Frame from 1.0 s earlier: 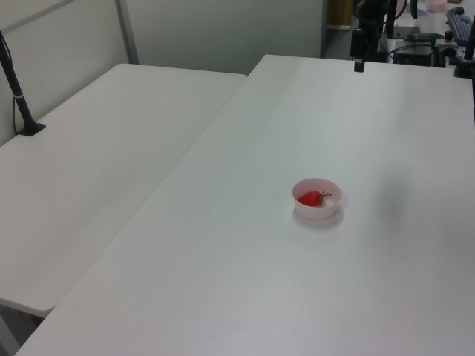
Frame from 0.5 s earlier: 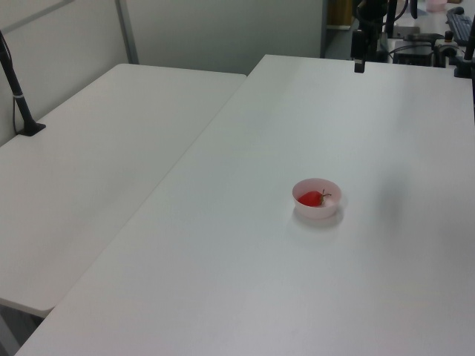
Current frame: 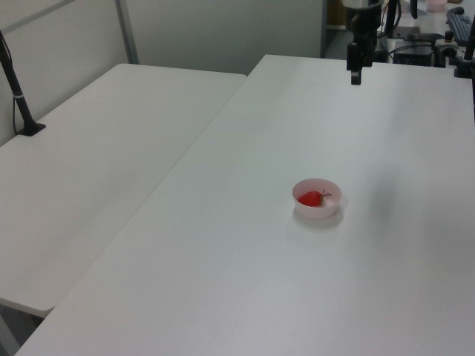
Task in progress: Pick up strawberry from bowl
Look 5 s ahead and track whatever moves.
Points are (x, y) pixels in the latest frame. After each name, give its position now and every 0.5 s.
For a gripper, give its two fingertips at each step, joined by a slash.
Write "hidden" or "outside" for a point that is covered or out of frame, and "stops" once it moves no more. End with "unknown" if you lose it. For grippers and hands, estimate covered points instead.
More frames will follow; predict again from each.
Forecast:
red strawberry: (312, 199) (312, 199) (312, 199) (312, 199) (312, 199) (311, 199) (312, 184) (315, 158) (315, 145) (315, 151) (317, 152)
gripper: (366, 68)/(356, 84) (348, 103)/(337, 122) (332, 146)/(319, 164) (323, 180)/(310, 196) (323, 189)/(310, 205) (318, 194)/(310, 203) (319, 179)/(311, 189) (321, 153)/(316, 163) (318, 136)/(313, 145) (320, 143)/(315, 153) (324, 98)/(314, 116)

